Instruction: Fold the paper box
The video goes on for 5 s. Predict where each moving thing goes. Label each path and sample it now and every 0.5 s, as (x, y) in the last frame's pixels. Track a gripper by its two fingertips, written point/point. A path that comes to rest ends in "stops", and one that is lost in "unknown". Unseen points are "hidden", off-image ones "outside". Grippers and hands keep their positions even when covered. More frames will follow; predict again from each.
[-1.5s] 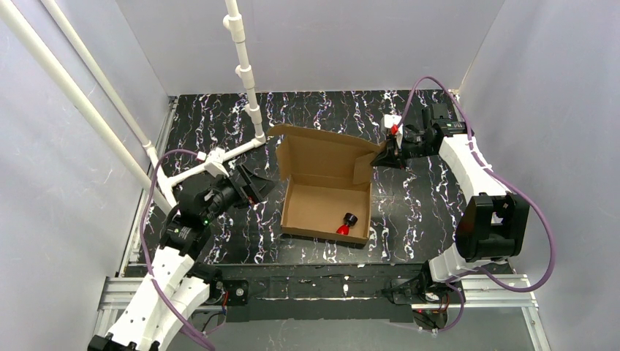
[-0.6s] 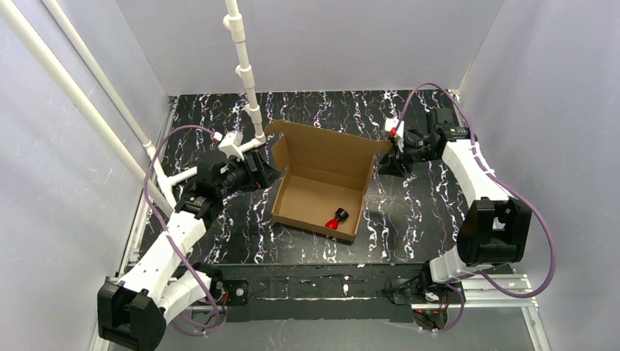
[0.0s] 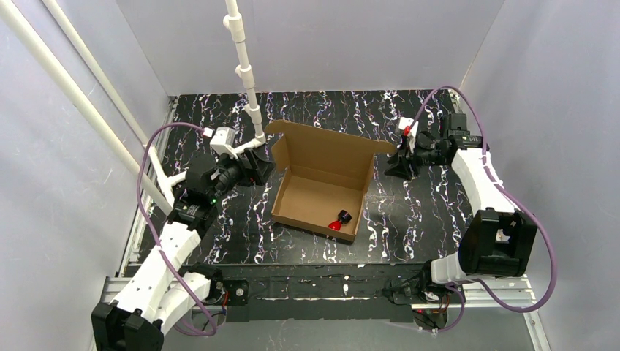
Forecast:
robot's left gripper: (256, 159)/(274, 163) (255, 158)/(274, 163) (250, 165)/(273, 168) (253, 157)/(273, 158) (263, 149)/(277, 149) (272, 148)/(277, 147) (282, 149)/(283, 149) (283, 154)/(284, 154) (286, 157)/(287, 157) (291, 161)/(292, 161) (285, 164)/(285, 164)
robot's right gripper: (384, 172)/(388, 162) (402, 171)/(409, 158) (408, 164)/(422, 138) (371, 146)/(379, 121) (349, 153)/(354, 135) (348, 145)/(350, 139) (347, 142)/(348, 140) (348, 146)/(348, 144) (348, 145)/(349, 144) (347, 151)/(352, 134) (387, 143)/(402, 115)

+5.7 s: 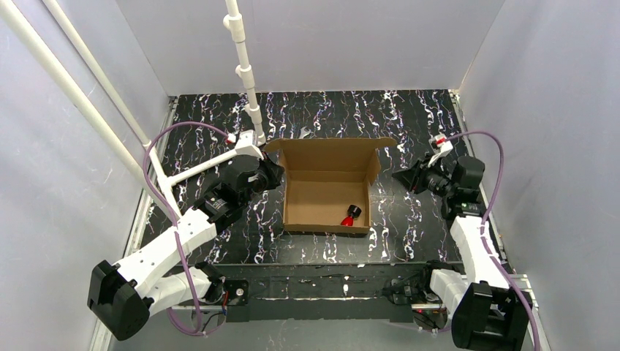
robot's right gripper: (393, 173)/(396, 171) (391, 167)/(395, 166) (388, 170)/(392, 168) (387, 173)/(391, 169) (387, 172)/(391, 170) (386, 176)/(389, 173) (386, 178)/(388, 175) (383, 168)/(384, 167) (377, 173)/(377, 173) (380, 182)/(381, 181) (367, 194)/(367, 194)

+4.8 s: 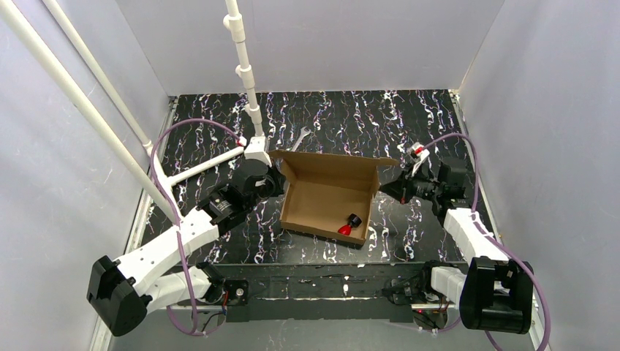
brown cardboard box: (329, 197) (328, 200) (330, 201) (331, 205) (331, 208) stops
robot's left gripper: (285, 176)/(285, 176) (288, 177)/(288, 177) (289, 180)/(289, 180) (287, 187)/(289, 187) (280, 194)/(288, 197) (268, 188)/(281, 200) (286, 195)/(306, 206) (283, 201)/(303, 208) (280, 203)/(301, 210) (278, 191)/(301, 199) (283, 194)/(303, 200)
robot's right gripper: (379, 187)/(379, 187) (366, 191)/(366, 191) (373, 193)/(373, 193) (378, 195)/(378, 195) (378, 195)/(378, 195) (383, 193)/(383, 193) (388, 193)/(389, 192) (393, 195)/(396, 192) (392, 196)/(396, 192) (395, 188)/(400, 183) (378, 197)/(380, 190)

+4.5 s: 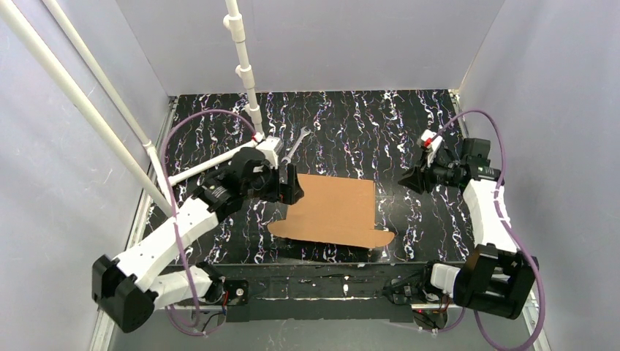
robot's left gripper: (280, 187)/(303, 194) (284, 201)/(302, 205) (288, 212)/(300, 213) (283, 211)/(303, 211) (281, 207)/(303, 208) (283, 207)/(304, 208) (285, 208)/(305, 208) (287, 208)/(306, 209) (287, 207)/(306, 208) (284, 208)/(302, 209) (281, 215)/(301, 215)
robot's right gripper: (397, 181)/(402, 174) (365, 215)/(365, 209) (365, 215)/(367, 209) (367, 217)/(368, 210) (368, 219)/(369, 212) (368, 221)/(369, 213) (370, 221)/(370, 213) stops

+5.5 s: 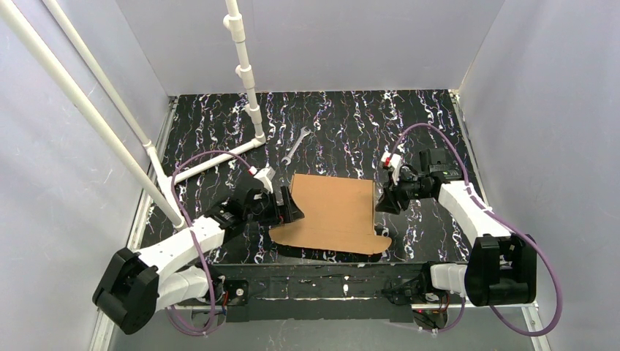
brown cardboard box: (331, 214) (336, 212) (339, 209) (342, 205) stops
robot's left gripper: (285, 217)/(303, 216) (293, 219)/(307, 218) (304, 219)/(317, 217) (297, 204)/(317, 205) (285, 216)/(304, 218) (285, 221)/(303, 222) (281, 218)/(300, 225) (281, 218)/(300, 230) (281, 215)/(300, 228) (283, 218)/(301, 234) (291, 217)/(306, 242)
robot's right gripper: (375, 209)/(379, 201) (373, 203)/(378, 198) (372, 182)/(377, 179) (387, 186)/(400, 171) (383, 214)/(391, 192) (385, 218)/(393, 193) (384, 223)/(390, 198) stops

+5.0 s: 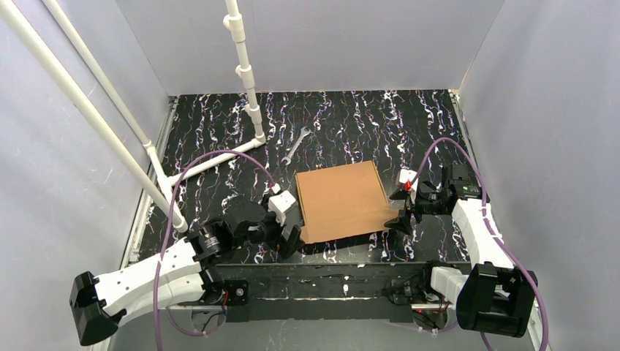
robot's left gripper: (288, 219)/(305, 241) (291, 214)/(306, 240) (283, 217)/(295, 224) (291, 223)/(296, 224) (300, 232)/(304, 233) (297, 228)/(304, 230) (286, 220)/(307, 223) (289, 216)/(310, 214) (290, 214)/(309, 210) stops
robot's right gripper: (384, 224)/(390, 198) (386, 227)/(391, 201) (397, 208)/(404, 197) (399, 209)/(400, 207) (392, 217)/(393, 214) (394, 219)/(397, 214) (395, 215)/(401, 205) (378, 188)/(395, 181) (377, 178)/(384, 179) (379, 181)/(381, 182) (380, 182)/(382, 183)

